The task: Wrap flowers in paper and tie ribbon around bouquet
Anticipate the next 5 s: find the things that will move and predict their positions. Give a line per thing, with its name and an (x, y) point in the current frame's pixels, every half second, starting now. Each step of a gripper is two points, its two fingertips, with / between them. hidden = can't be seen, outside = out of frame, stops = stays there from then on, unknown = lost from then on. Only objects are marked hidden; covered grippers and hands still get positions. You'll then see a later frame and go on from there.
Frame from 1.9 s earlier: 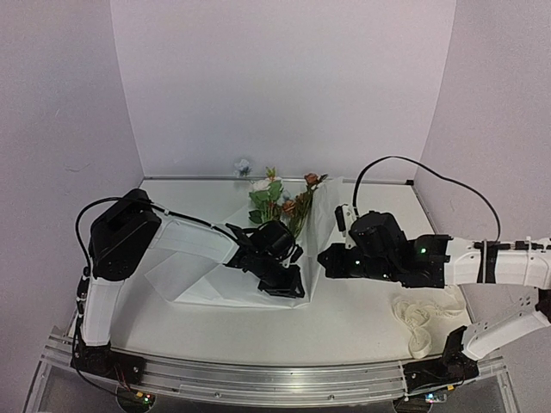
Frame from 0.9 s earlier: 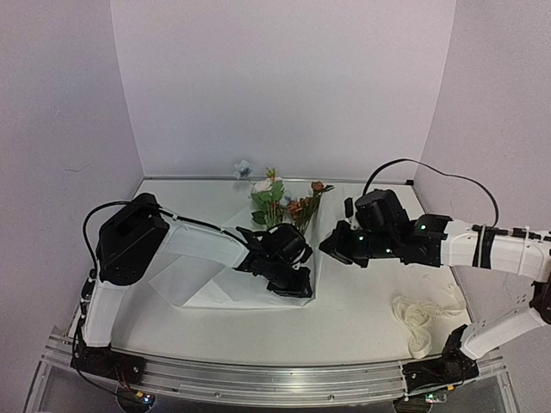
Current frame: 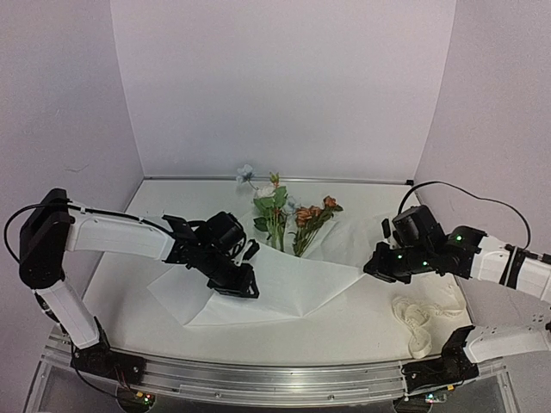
white wrapping paper: (267, 270) (268, 270) (267, 270) (262, 270) (250, 271) (244, 272) stops
orange rose bunch: (311, 227) (311, 227) (311, 227) (311, 227) (310, 226) (309, 223) (307, 222) (306, 222) (305, 221) stops
left gripper: (258, 298)/(258, 294) (234, 284)/(235, 281) (234, 284)/(235, 281) (234, 285)/(235, 281) (236, 284)/(237, 281) (234, 277)/(236, 273) (234, 259)/(243, 252) (234, 242)/(249, 233) (238, 237)/(245, 230) (240, 235)/(242, 232) (235, 236)/(237, 233)
right gripper: (363, 268)/(364, 272) (369, 277)/(370, 281) (365, 275)/(366, 279) (347, 267)/(348, 271) (296, 259)/(297, 263) (265, 276)/(266, 279) (263, 277)/(264, 280) (260, 278)/(262, 282) (259, 281)/(263, 284) (263, 285)/(273, 289) (281, 290)/(292, 296)

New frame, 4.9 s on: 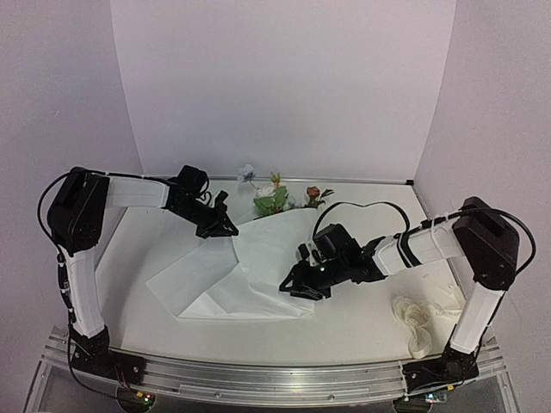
white wrapping paper: (244, 270) (241, 266) (239, 265) (239, 265) (238, 267) (238, 268) (238, 268) (237, 268) (236, 268) (232, 268) (227, 266)
orange rose bunch: (303, 220) (297, 216) (298, 216) (298, 216) (298, 218) (298, 219) (298, 219) (296, 218) (291, 217) (287, 217) (286, 218)
white flower with green leaves: (273, 211) (269, 208) (267, 207) (267, 207) (265, 210) (265, 210) (265, 210) (262, 210) (256, 209) (252, 209) (251, 208)
blue flower stem: (268, 201) (263, 199) (262, 198) (262, 198) (261, 201) (260, 201) (260, 201) (257, 201) (250, 201) (246, 201) (245, 200)
left gripper: (237, 235)/(238, 232) (232, 238)/(232, 236) (220, 222)/(235, 216) (267, 237)/(281, 233) (255, 283)/(265, 279) (252, 291)/(259, 288) (253, 290)/(258, 288) (253, 290)/(258, 288) (254, 289)/(259, 287) (249, 289)/(255, 287) (240, 289)/(246, 287)
right gripper: (279, 289)/(290, 295) (288, 293)/(297, 299) (286, 292)/(294, 298) (285, 292)/(293, 299) (283, 296)/(290, 302) (284, 287)/(293, 294) (290, 267)/(298, 277) (295, 253)/(302, 263) (300, 245)/(306, 255) (292, 256)/(299, 265) (272, 288)/(282, 295)

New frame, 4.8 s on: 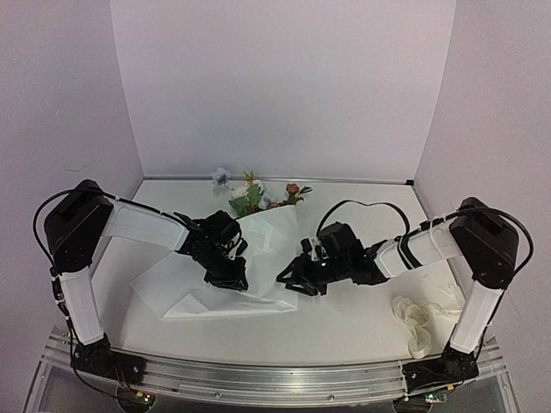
left gripper: (242, 290)/(248, 288) (237, 286)/(243, 284) (238, 276)/(247, 274) (259, 272)/(268, 270) (269, 283)/(275, 280) (276, 292)/(281, 289) (276, 292)/(281, 289) (276, 292)/(280, 290) (261, 284)/(267, 280) (235, 267)/(243, 263) (198, 279)/(209, 273)
right gripper: (276, 279)/(286, 286) (266, 298)/(275, 303) (261, 297)/(271, 303) (270, 284)/(280, 291) (278, 265)/(287, 272) (286, 247)/(293, 255) (294, 231)/(299, 239) (302, 214)/(306, 223) (294, 220)/(298, 228) (271, 244)/(278, 251) (246, 281)/(255, 287)

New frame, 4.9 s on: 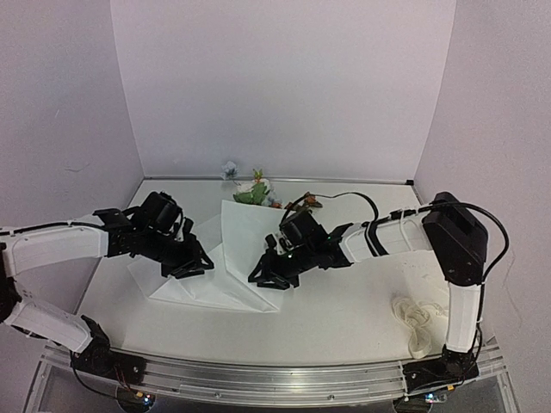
white wrapping paper: (226, 262) (226, 262) (226, 262) (226, 262) (226, 262) (225, 262) (225, 261) (227, 258) (230, 255) (242, 250) (252, 246)
left gripper: (204, 273)/(214, 267) (175, 305)/(186, 296) (174, 307)/(185, 297) (171, 303)/(178, 295) (168, 299)/(171, 293) (164, 297)/(167, 292) (162, 295)/(164, 290) (160, 282)/(163, 278) (163, 268)/(167, 264) (193, 247)/(195, 243) (226, 230)/(227, 227)
right gripper: (248, 280)/(257, 286) (237, 286)/(246, 292) (228, 288)/(238, 293) (229, 293)/(238, 298) (230, 297)/(238, 302) stops

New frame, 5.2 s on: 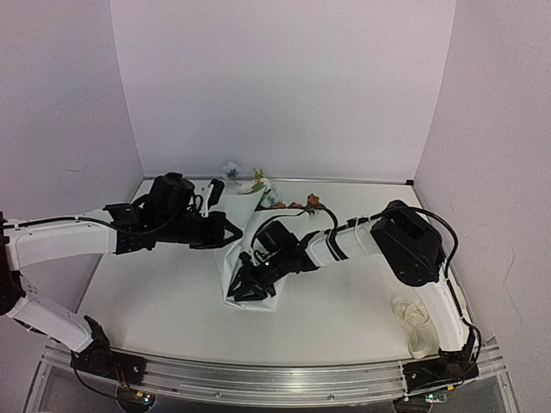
white wrapping paper: (255, 245) (233, 254) (225, 257) (225, 257) (225, 257) (225, 257) (229, 253) (235, 246) (231, 252) (225, 256) (225, 256)
left gripper: (241, 237)/(242, 233) (184, 224)/(194, 216) (142, 302)/(168, 279) (164, 304)/(179, 284) (171, 301)/(180, 286) (173, 297)/(177, 289) (190, 282)/(192, 277) (214, 261)/(214, 258) (204, 275)/(212, 264) (155, 298)/(175, 274) (162, 298)/(177, 280)

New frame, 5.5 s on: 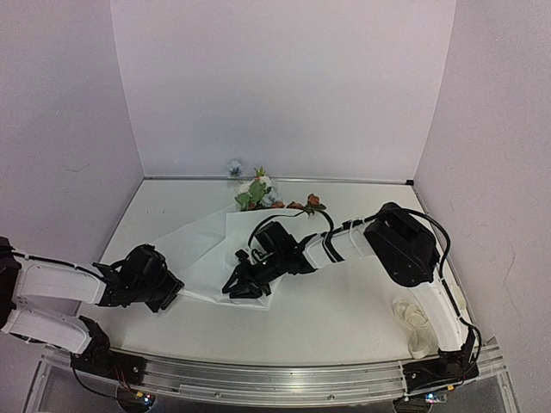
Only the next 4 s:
white wrapping paper: (226, 256) (228, 254) (247, 244) (255, 241) (259, 242) (261, 243) stops
left gripper: (176, 295)/(184, 285) (182, 280)/(184, 275) (222, 263)/(224, 260) (243, 260)/(244, 256) (251, 261)/(252, 257) (258, 263)/(259, 259) (264, 267)/(265, 264) (267, 268)/(268, 264) (272, 271)/(272, 268)
right gripper: (222, 292)/(230, 298) (222, 292)/(229, 297) (222, 291)/(228, 296) (225, 290)/(233, 296) (231, 288)/(239, 295) (242, 281)/(252, 290) (270, 258)/(281, 270) (289, 241)/(305, 256) (292, 219)/(310, 235)

